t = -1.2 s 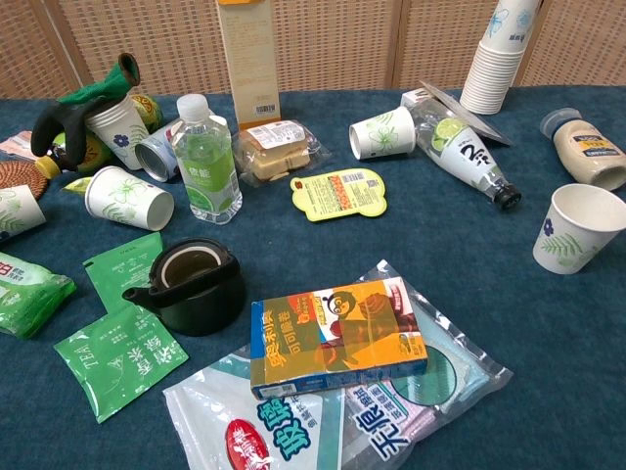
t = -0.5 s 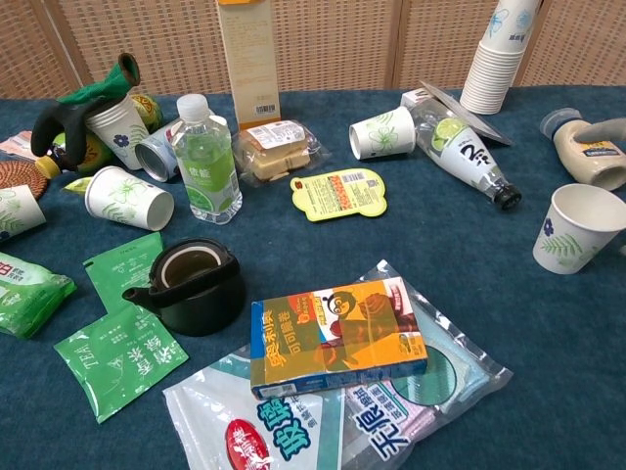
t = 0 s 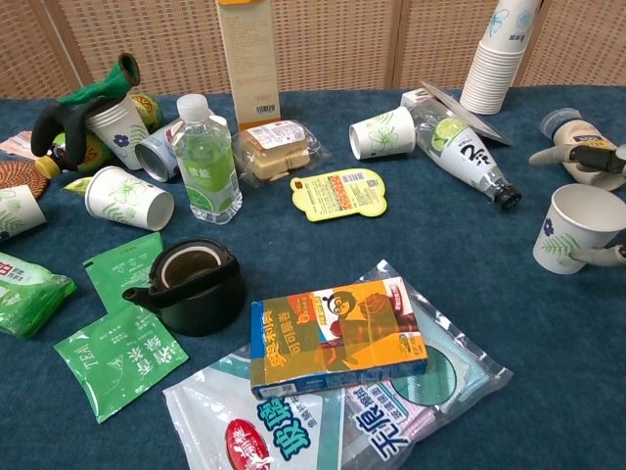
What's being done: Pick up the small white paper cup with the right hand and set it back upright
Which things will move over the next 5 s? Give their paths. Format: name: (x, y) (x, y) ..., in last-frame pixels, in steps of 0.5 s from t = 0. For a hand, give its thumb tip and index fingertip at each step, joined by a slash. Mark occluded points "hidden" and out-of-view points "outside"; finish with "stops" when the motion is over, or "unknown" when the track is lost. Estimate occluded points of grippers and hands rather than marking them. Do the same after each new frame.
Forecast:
small white paper cup with leaf print: (579, 228) (578, 230) (558, 223) (534, 214) (535, 222) (551, 226) (552, 226) (551, 226) (553, 225) (558, 224) (560, 224)
right robot hand: (569, 255)/(529, 161) (571, 240)/(539, 185) (555, 220)/(532, 181) (538, 202)/(523, 168) (546, 209)/(533, 174) (561, 218)/(542, 160) (545, 230)/(508, 160) (536, 243)/(486, 192) (534, 240)/(489, 186) (542, 239)/(494, 183) (554, 245)/(500, 186)

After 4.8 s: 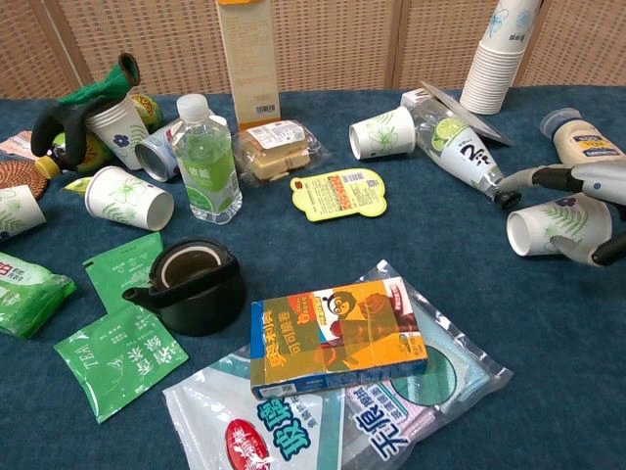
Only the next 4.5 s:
small white paper cup with leaf print: (560, 224) (561, 225) (563, 229) (553, 216) (543, 192) (544, 197) (554, 211) (560, 208) (572, 215) (572, 215)
right robot hand: (551, 240)/(497, 187) (559, 252)/(505, 184) (550, 253)/(509, 178) (534, 231)/(507, 155) (530, 194)/(514, 137) (533, 195)/(520, 155) (543, 208)/(530, 168) (568, 199)/(544, 153) (588, 188)/(576, 115) outside

